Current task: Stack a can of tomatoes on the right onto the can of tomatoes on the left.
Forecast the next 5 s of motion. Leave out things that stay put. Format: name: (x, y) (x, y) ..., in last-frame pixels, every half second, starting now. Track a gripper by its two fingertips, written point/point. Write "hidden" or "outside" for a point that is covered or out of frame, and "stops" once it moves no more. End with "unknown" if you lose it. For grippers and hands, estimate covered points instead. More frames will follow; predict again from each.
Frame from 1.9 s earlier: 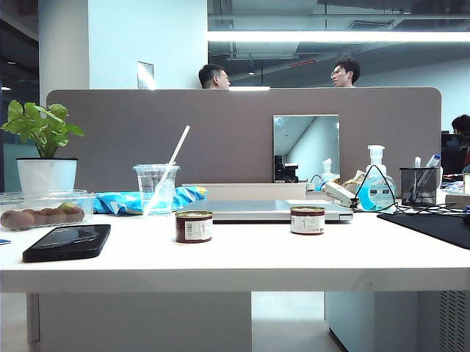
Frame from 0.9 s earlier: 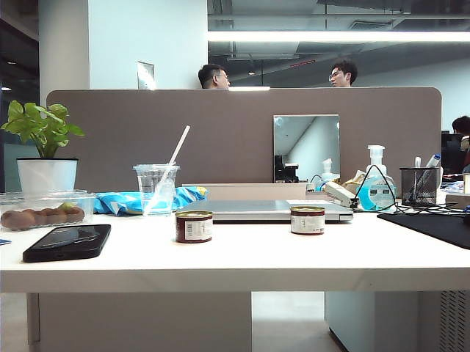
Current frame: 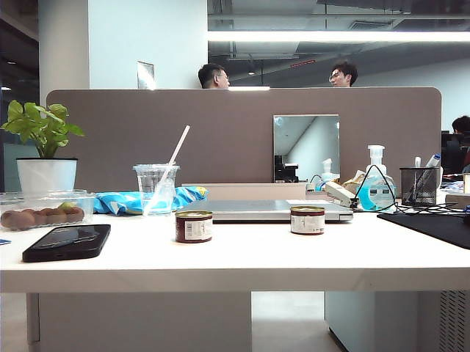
robot's right gripper: outside outside outside outside (350, 110)/(375, 106) (318, 130)/(339, 125) (301, 161)/(325, 161) (289, 189)/(322, 186) (293, 211)/(326, 206) (292, 225)/(320, 221) (299, 225)/(321, 221)

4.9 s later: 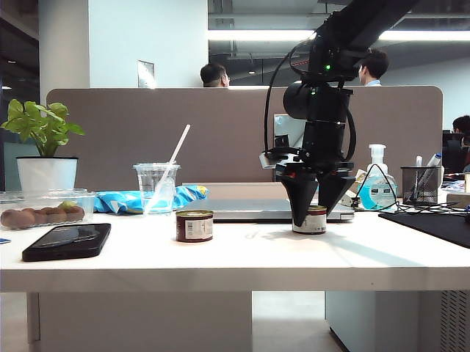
small tomato can with white label: (309, 220) (314, 219) (287, 178) (230, 146) (195, 154) (193, 179) (194, 187) (196, 193) (198, 200) stops
robot's right gripper: (298, 225)/(321, 221) (303, 225)/(324, 220) (289, 186)/(309, 182) (221, 151)/(243, 148) (181, 159)/(205, 158) (178, 189)/(202, 184) (183, 193)/(206, 188) (187, 199)/(210, 194) (183, 210)/(214, 202) (181, 215)/(219, 206) (168, 123)/(189, 122)

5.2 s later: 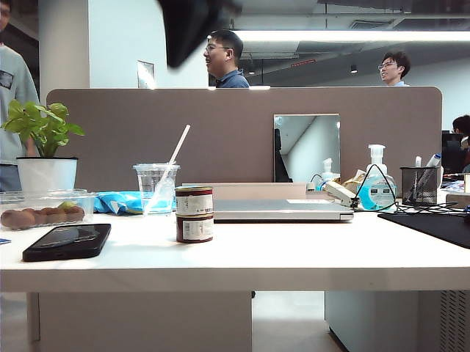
robot's right gripper: (172, 66)/(175, 66) outside outside outside outside (419, 40)/(420, 41) (454, 99)/(456, 99) outside outside outside outside

